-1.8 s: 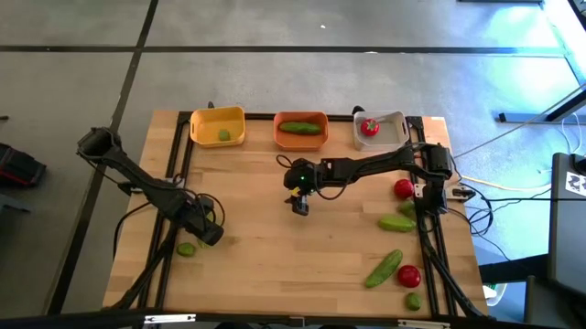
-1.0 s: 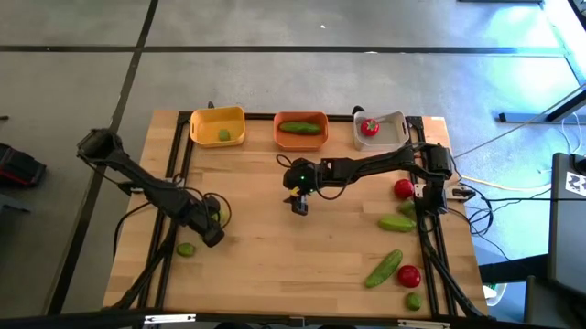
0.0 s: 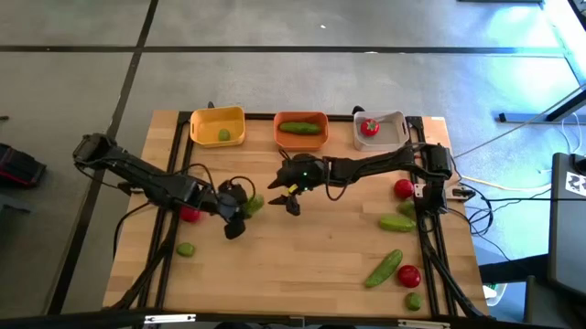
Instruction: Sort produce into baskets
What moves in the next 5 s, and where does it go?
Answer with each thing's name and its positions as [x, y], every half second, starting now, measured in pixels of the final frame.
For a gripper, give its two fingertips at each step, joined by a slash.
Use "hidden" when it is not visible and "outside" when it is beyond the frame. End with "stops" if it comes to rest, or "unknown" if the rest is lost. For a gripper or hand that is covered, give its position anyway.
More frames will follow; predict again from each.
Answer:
light green cucumber: [249, 207] [255, 205] [256, 204] [268, 194] [281, 179] [301, 149] hidden hidden hidden hidden hidden
robot's left gripper: [249, 208]/[251, 217] [256, 204]/[258, 213] [258, 203]/[259, 213] [257, 200]/[260, 212] [250, 195]/[255, 208] [251, 192]/[256, 205] stops
robot's right gripper: [269, 202]/[269, 189] [263, 206]/[263, 192] [262, 206]/[261, 197] [263, 204]/[262, 197] [279, 182]/[279, 174] [301, 146]/[304, 139] [314, 130]/[316, 123] [318, 134]/[320, 127] [316, 134]/[319, 127] [311, 137]/[316, 126] [302, 135]/[307, 122]

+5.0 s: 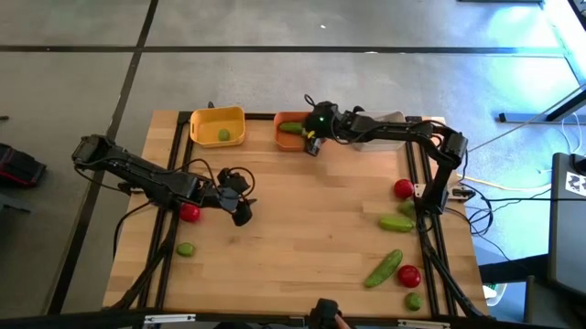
robot's right gripper: [302, 135]/[307, 122] [297, 136]/[303, 123] [304, 149]/[309, 135] [329, 159]/[334, 144] [360, 162]/[367, 149] [373, 167]/[381, 154] [387, 180]/[396, 168] [390, 188]/[402, 173] [397, 192]/[412, 178] [399, 193]/[411, 182] [398, 192]/[407, 183]

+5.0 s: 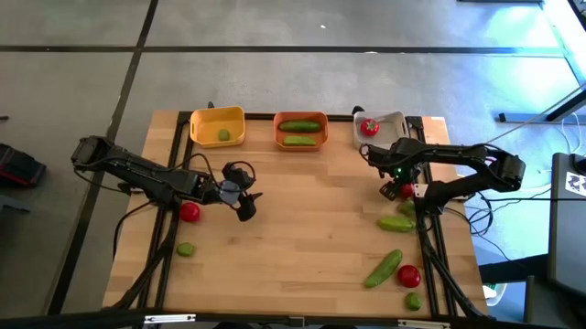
red tomato: [406, 189] [390, 181] [351, 169] [321, 165] [314, 174] [302, 177] [288, 177] [275, 176] [269, 161] [274, 161] [279, 165]
robot's left gripper: [257, 181]/[262, 194] [257, 181]/[262, 194] [257, 181]/[263, 194] [259, 181]/[264, 194] [259, 181]/[264, 194] [259, 181]/[264, 194] [259, 181]/[264, 194] [259, 181]/[264, 193] [263, 176]/[270, 188] [258, 151]/[268, 160] [267, 147]/[276, 155]
robot's right gripper: [398, 192]/[407, 183] [384, 183]/[393, 175] [349, 169]/[356, 161] [321, 170]/[327, 160] [311, 182]/[316, 172] [317, 188]/[323, 175] [326, 191]/[331, 175] [311, 186]/[316, 170] [300, 181]/[305, 165] [295, 181]/[301, 165] [295, 184]/[300, 169]

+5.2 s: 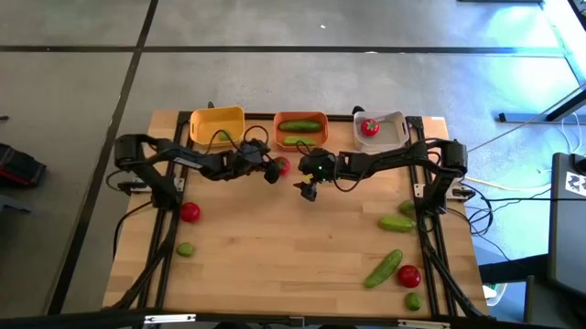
red tomato: [281, 166] [294, 176] [293, 177] [293, 179] [291, 181] [297, 178] [311, 172] hidden hidden hidden hidden
robot's left gripper: [271, 151]/[280, 159] [274, 156]/[283, 164] [278, 163]/[285, 172] [278, 165]/[286, 174] [279, 165]/[286, 174] [279, 167]/[287, 176] stops
robot's right gripper: [295, 184]/[300, 169] [295, 184]/[300, 169] [294, 184]/[300, 169] [293, 186]/[299, 171] [291, 186]/[296, 172] [293, 183]/[297, 174] [308, 177]/[313, 167] [335, 158]/[342, 148] [365, 137]/[374, 129] [380, 123]/[391, 118] [380, 125]/[390, 120]

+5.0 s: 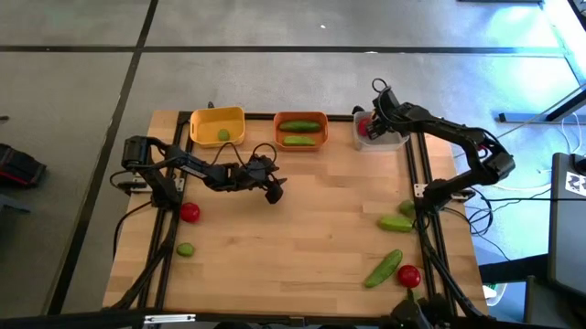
robot's left gripper: [280, 170]/[286, 180] [280, 170]/[286, 180] [280, 170]/[286, 180] [280, 170]/[287, 180] [280, 170]/[287, 180] [280, 170]/[287, 180] [277, 175]/[283, 186] [262, 180]/[265, 193] [251, 186]/[253, 201] [242, 187]/[245, 200] [227, 196]/[229, 209]
robot's right gripper: [380, 125]/[390, 120] [376, 124]/[386, 119] [373, 128]/[383, 123] [371, 129]/[383, 123] [372, 125]/[386, 118] [370, 122]/[384, 115] [340, 146]/[350, 134] [328, 159]/[337, 145] stops

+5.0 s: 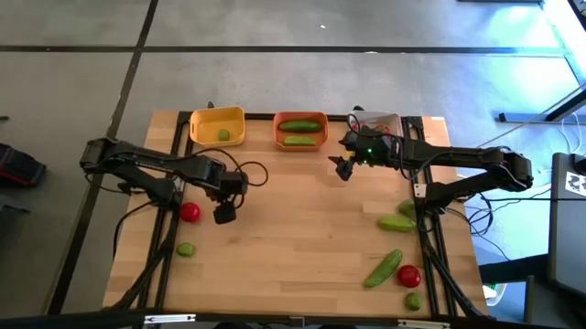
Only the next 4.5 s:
red tomato: [190, 212] [190, 212] [190, 212] [190, 212] [190, 212] [190, 212] [190, 212] [195, 213] [201, 215] [220, 218]
robot's left gripper: [227, 196]/[229, 209] [205, 199]/[209, 212] [198, 204]/[202, 217] [197, 205]/[200, 218] [205, 205]/[207, 218] [196, 199]/[198, 213] [186, 203]/[188, 217] [184, 205]/[184, 219] [189, 205]/[189, 219] [214, 208]/[214, 223]

